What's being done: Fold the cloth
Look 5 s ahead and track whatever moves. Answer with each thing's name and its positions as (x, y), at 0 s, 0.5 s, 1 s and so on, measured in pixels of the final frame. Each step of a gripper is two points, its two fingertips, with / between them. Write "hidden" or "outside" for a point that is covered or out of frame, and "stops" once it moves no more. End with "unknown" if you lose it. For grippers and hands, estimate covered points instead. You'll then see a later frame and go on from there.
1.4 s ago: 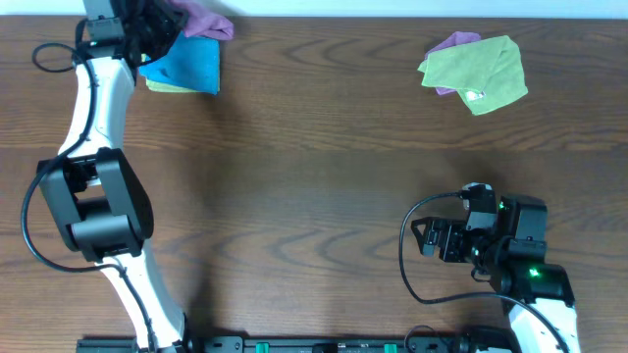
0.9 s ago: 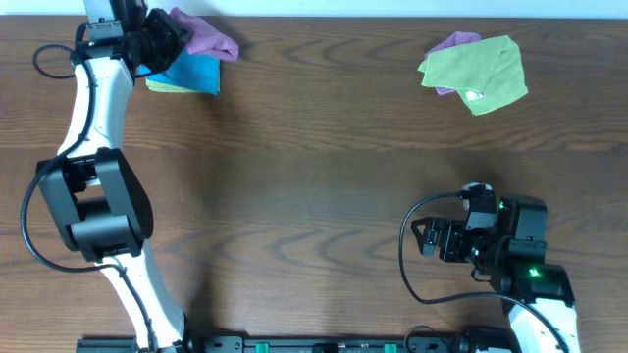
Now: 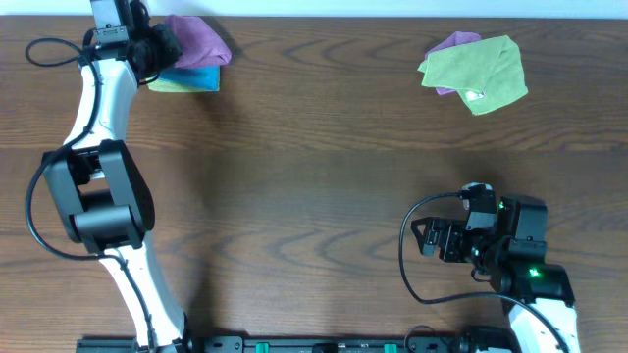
robot's left gripper: (176, 47)/(176, 46) (168, 57)/(170, 56) (134, 65)/(170, 50) (117, 62)/(157, 46) (129, 70)/(172, 58) (135, 102)/(180, 87) (132, 113)/(179, 96) (140, 183)/(189, 168) (156, 243)/(204, 234) (156, 250)/(204, 245) (155, 250)/(204, 246)

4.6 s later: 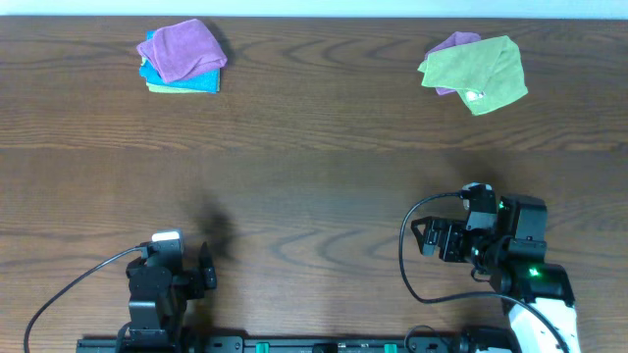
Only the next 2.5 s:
robot's right gripper: (414, 224)/(454, 228) (414, 224)/(454, 228) (438, 217)/(487, 217) (440, 233)/(491, 231) (433, 240)/(483, 235) (433, 240)/(483, 235)

